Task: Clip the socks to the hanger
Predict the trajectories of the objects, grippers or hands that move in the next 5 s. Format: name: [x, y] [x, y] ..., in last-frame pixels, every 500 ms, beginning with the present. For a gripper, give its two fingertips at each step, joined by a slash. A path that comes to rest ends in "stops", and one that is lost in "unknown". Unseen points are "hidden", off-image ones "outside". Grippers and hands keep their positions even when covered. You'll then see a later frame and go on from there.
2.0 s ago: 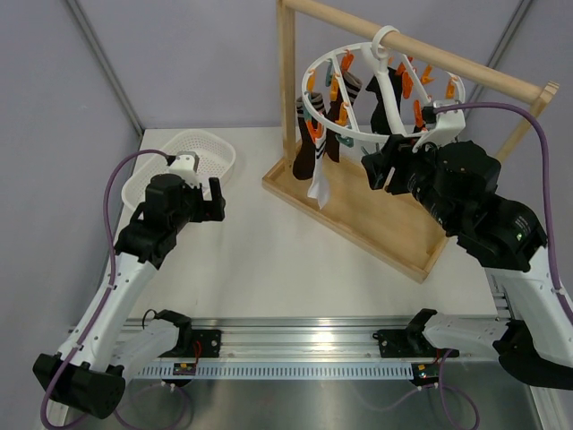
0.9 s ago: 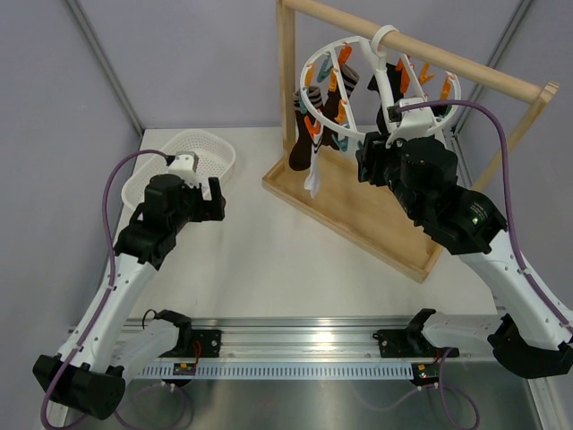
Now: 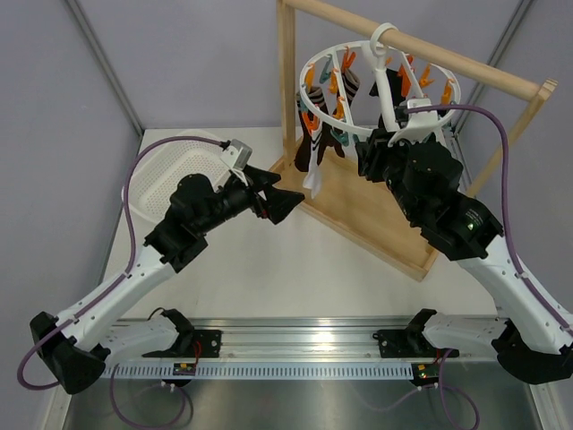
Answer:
robot's left gripper: [281, 177]/[304, 194] [306, 165]/[324, 191] [329, 162]/[342, 189] [348, 156]/[365, 176] [350, 147]/[366, 160] [358, 155]/[361, 158] [354, 155]/[357, 157] [358, 161]/[362, 164] [359, 162]/[363, 165] [362, 174]/[363, 175] [349, 177]/[366, 192]
robot's right gripper: [359, 143]/[375, 141] [357, 139]/[363, 138] [360, 142]/[366, 142] [356, 146]/[362, 146] [354, 149]/[360, 149] [354, 149]/[359, 149] [353, 152]/[374, 155] [354, 151]/[375, 156] [362, 138]/[380, 144] [365, 142]/[375, 145] [376, 146]/[378, 146]

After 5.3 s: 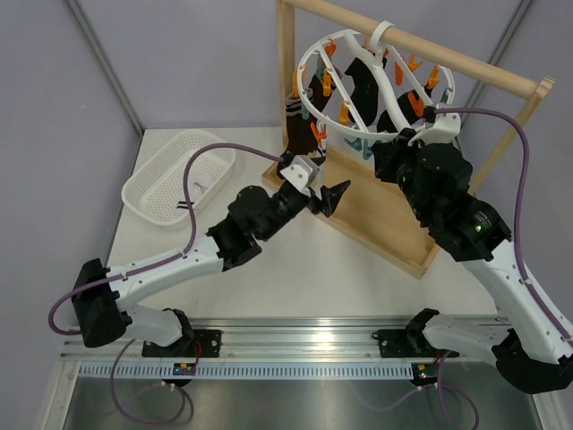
teal clip: [368, 150] [361, 151] [361, 151] [360, 151] [359, 151] stops
robot's left gripper: [327, 161]/[351, 182] [360, 177]/[369, 193] [358, 157]/[365, 169] [365, 164]/[369, 171] [363, 161]/[369, 172] [361, 157]/[368, 168] [362, 157]/[365, 160] stops
robot's right gripper: [377, 146]/[379, 146] [370, 147]/[371, 147] [369, 147]/[370, 147] [369, 148]/[370, 148] [367, 148]/[368, 148] [366, 149]/[367, 149] [365, 148]/[366, 148] [360, 153]/[376, 153] [349, 153]/[370, 151] [348, 148]/[368, 147] [351, 144]/[367, 144]

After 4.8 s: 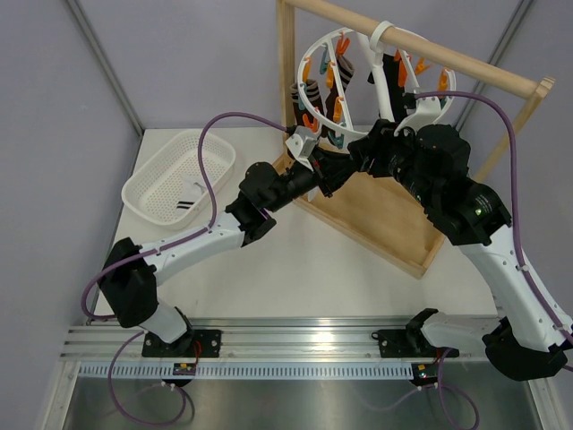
white sock with black stripes: [192, 193] [192, 193] [192, 193] [192, 193] hidden [192, 193] [192, 193] [192, 193] [188, 188] [174, 170] [214, 227]
robot's left gripper: [359, 158]/[362, 161] [359, 158]/[362, 161] [358, 159]/[362, 163] [317, 151]/[341, 168] [237, 157]/[270, 159] [181, 186]/[211, 177] [172, 202]/[193, 191] [179, 208]/[194, 201] [187, 204]/[187, 204] [173, 146]/[173, 146] [263, 217]/[263, 217]

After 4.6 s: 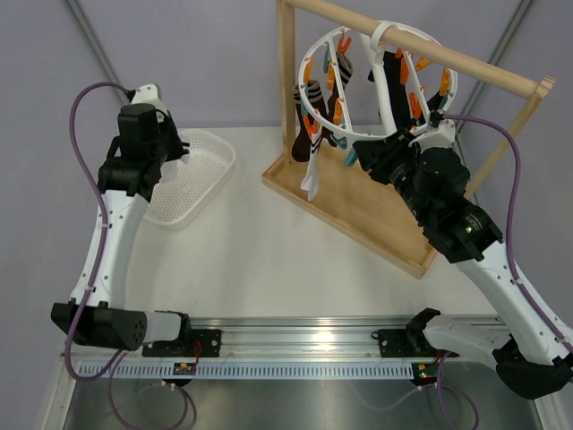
white sock with black stripes: [172, 168] [222, 238] [272, 309] [273, 310] [273, 310] [273, 309] [274, 308] [278, 298] [309, 234] [326, 210] [334, 199]
teal clip: [353, 155] [353, 155] [354, 155] [354, 155] [355, 156] [354, 156] [354, 156] [353, 156] [345, 154] [339, 155] [338, 158]
robot's left gripper: [179, 141]/[179, 141] [271, 238]/[271, 238] [251, 238]/[264, 262] [234, 261]/[253, 261] [244, 276]/[258, 273] [244, 282]/[256, 279] [251, 279]/[255, 278] [258, 265]/[258, 265] [300, 212]/[300, 212] [321, 197]/[321, 197] [328, 183]/[328, 183]
robot's right gripper: [357, 144]/[363, 147] [358, 144]/[364, 147] [359, 144]/[365, 147] [358, 144]/[364, 147] [359, 145]/[365, 147] [360, 145]/[366, 148] [358, 145]/[364, 148] [358, 145]/[364, 148] [347, 143]/[354, 145] [339, 145]/[345, 144] [337, 149]/[343, 147]

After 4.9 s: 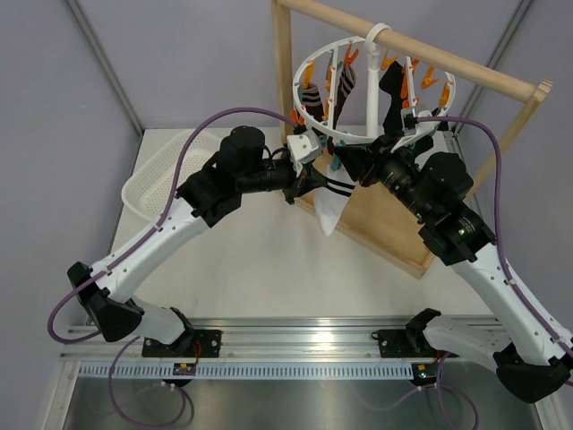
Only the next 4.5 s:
white sock with black stripes: [334, 199] [334, 201] [334, 203] [333, 200] [332, 198] [334, 194] [336, 187] [349, 170] [348, 174] [344, 183]
teal clip: [338, 158] [339, 159] [339, 159] [339, 159] [339, 159] [342, 157] [345, 150] stops
wooden rack with tray base: [400, 147] [399, 146] [398, 146] [395, 144] [392, 142] stops
robot's left gripper: [328, 182]/[328, 182] [332, 183]/[332, 184] [329, 186]/[329, 187] [328, 179]/[328, 179] [331, 173]/[331, 174] [332, 170]/[332, 170] [325, 156]/[335, 179] [254, 161]/[284, 177] [137, 229]/[176, 224] [132, 249]/[168, 240]
robot's right gripper: [337, 149]/[343, 147] [338, 150]/[344, 148] [338, 150]/[345, 148] [338, 150]/[344, 148] [338, 151]/[344, 148] [334, 161]/[350, 155] [335, 174]/[362, 165] [383, 176]/[419, 172] [446, 216]/[486, 217] [455, 235]/[494, 237]

